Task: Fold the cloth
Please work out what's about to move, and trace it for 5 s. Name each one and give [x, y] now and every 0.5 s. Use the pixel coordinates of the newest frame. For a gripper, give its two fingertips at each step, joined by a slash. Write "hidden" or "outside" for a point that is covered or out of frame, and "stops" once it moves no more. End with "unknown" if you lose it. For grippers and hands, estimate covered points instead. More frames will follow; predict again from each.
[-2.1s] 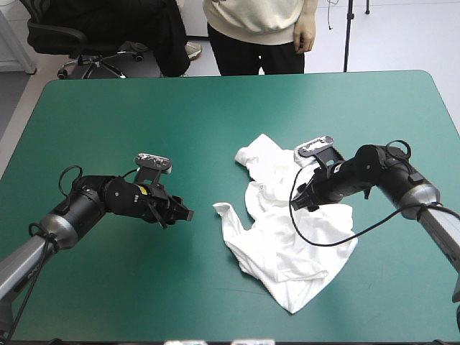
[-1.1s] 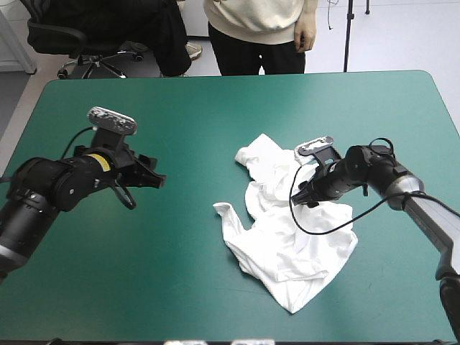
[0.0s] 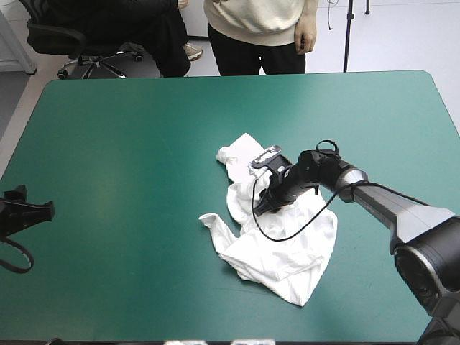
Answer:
white T-shirt: [272, 224] [225, 240] [201, 244] [201, 244] [201, 244] [201, 244] [201, 244] [201, 244] [201, 244] [201, 244] [207, 232]
left gripper: [24, 187]/[18, 208] [20, 191]/[15, 212] [26, 192]/[20, 213] [51, 188]/[45, 210] [106, 184]/[98, 206] [123, 193]/[114, 210] [123, 202]/[118, 212] [122, 208]/[119, 212] [121, 209]/[119, 212] [124, 206]/[121, 209] [119, 174]/[116, 177]
right gripper: [275, 211]/[269, 198] [216, 227]/[209, 216] [190, 234]/[181, 223] [221, 208]/[208, 194] [292, 166]/[280, 150] [322, 178]/[310, 159] [338, 205]/[325, 183] [317, 241]/[302, 220] [287, 270]/[273, 251] [281, 267]/[273, 256] [300, 218]/[298, 214]

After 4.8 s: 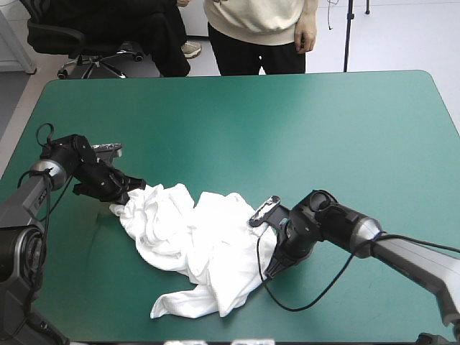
white T-shirt: [201, 244] [217, 198] [231, 119] [226, 145] [221, 170] [225, 179] [230, 176] stops
left gripper: [127, 200]/[124, 203] [98, 122]/[96, 125] [52, 39]/[50, 44] [63, 58]/[60, 62] [73, 77]/[71, 81] [106, 92]/[104, 96] [143, 108]/[139, 119] [142, 112]/[136, 132] [180, 180]/[168, 199] [213, 246]/[195, 259] [218, 267]/[199, 272]
right gripper: [277, 252]/[275, 249] [339, 157]/[337, 153] [382, 78]/[381, 73] [362, 100]/[361, 95] [342, 122]/[341, 117] [334, 116]/[332, 112] [341, 108]/[334, 95] [356, 103]/[349, 82] [368, 122]/[360, 100] [373, 139]/[364, 117] [372, 140]/[362, 117]

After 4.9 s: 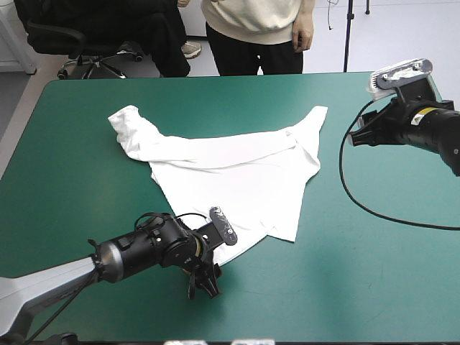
white T-shirt: [229, 174] [229, 174] [229, 173] [229, 173] [229, 173] [231, 163] [235, 136] [239, 110] [244, 144] [258, 210] [258, 210]
left gripper: [218, 268]/[198, 273] [216, 263]/[206, 266] [209, 255]/[206, 257] [209, 255]/[206, 257] [209, 254]/[206, 257] [182, 218]/[179, 220] [116, 126]/[113, 129] [49, 34]/[46, 38] outside [131, 46]/[128, 49] [144, 66]/[141, 69]
right gripper: [372, 139]/[362, 117] [371, 140]/[361, 118] [352, 147]/[341, 125] [334, 134]/[326, 115] [317, 121]/[311, 104] [325, 102]/[321, 92] [350, 60]/[346, 53] [375, 19]/[372, 14] outside [352, 50]/[351, 45] [328, 73]/[325, 69]

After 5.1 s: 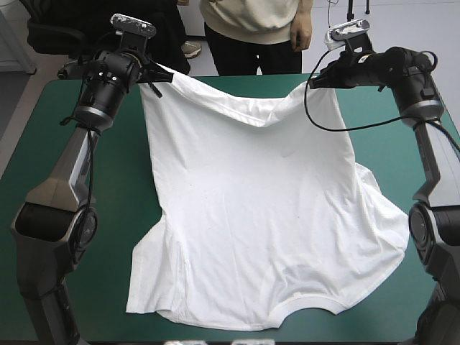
left gripper: [147, 70]/[144, 73] [164, 95]/[152, 98] [153, 83]/[137, 93] [157, 124]/[140, 140] [150, 232]/[134, 250] [148, 282]/[132, 300] [151, 289]/[135, 306] [150, 294]/[137, 307] [147, 298]/[138, 307] [144, 303]/[139, 307] [146, 262]/[143, 265]
right gripper: [323, 77]/[321, 73] [319, 97]/[311, 83] [331, 97]/[320, 77] [347, 113]/[336, 94] [358, 147]/[346, 128] [362, 162]/[349, 142] [362, 162]/[349, 142] [367, 182]/[357, 165] [375, 212]/[368, 200] [383, 243]/[379, 235] [376, 224]/[373, 219]

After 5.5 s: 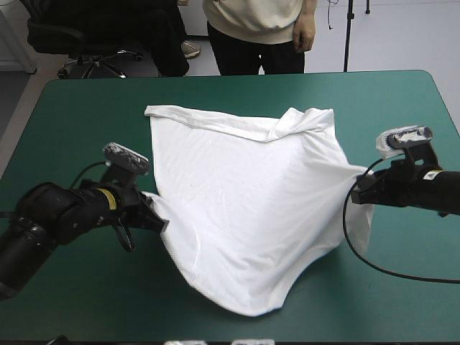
white T-shirt: [252, 196] [252, 144] [238, 155] [252, 185] [260, 203] stops
left gripper: [151, 202]/[148, 205] [93, 110]/[91, 115] outside outside [125, 62]/[119, 67] [138, 79]/[128, 89] [150, 96]/[136, 111] [149, 148]/[138, 164] [145, 209]/[137, 226] [141, 261]/[136, 277] [139, 272]/[136, 275]
right gripper: [362, 182]/[359, 178] [373, 101]/[372, 96] outside outside [373, 56]/[371, 48] [371, 69]/[365, 55] [368, 81]/[359, 62] [368, 125]/[358, 106] [370, 177]/[358, 158] [372, 222]/[360, 205] [378, 238]/[366, 220]

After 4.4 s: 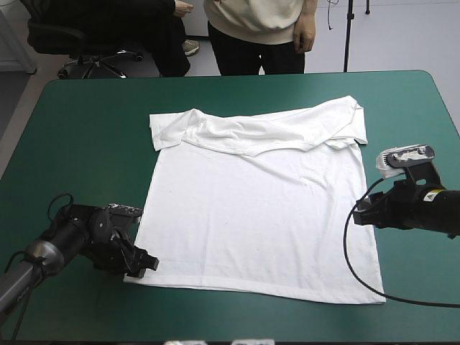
white T-shirt: [258, 204] [258, 204] [258, 204] [258, 204] [258, 204] [259, 199] [262, 168] [259, 109] [259, 134] [244, 86] [233, 50]
left gripper: [141, 259]/[137, 277] [139, 270]/[136, 276] [139, 272]/[136, 275] [139, 272]/[136, 275] [139, 272]/[136, 275] [139, 264]/[136, 266] [142, 200]/[139, 203] [93, 40]/[89, 44] outside outside outside
right gripper: [371, 220]/[359, 202] [377, 235]/[365, 218] [378, 277]/[366, 251] [379, 289]/[368, 264] [374, 292]/[367, 276] [370, 281]/[368, 276] [379, 209]/[377, 204] [419, 58]/[419, 52] outside outside outside

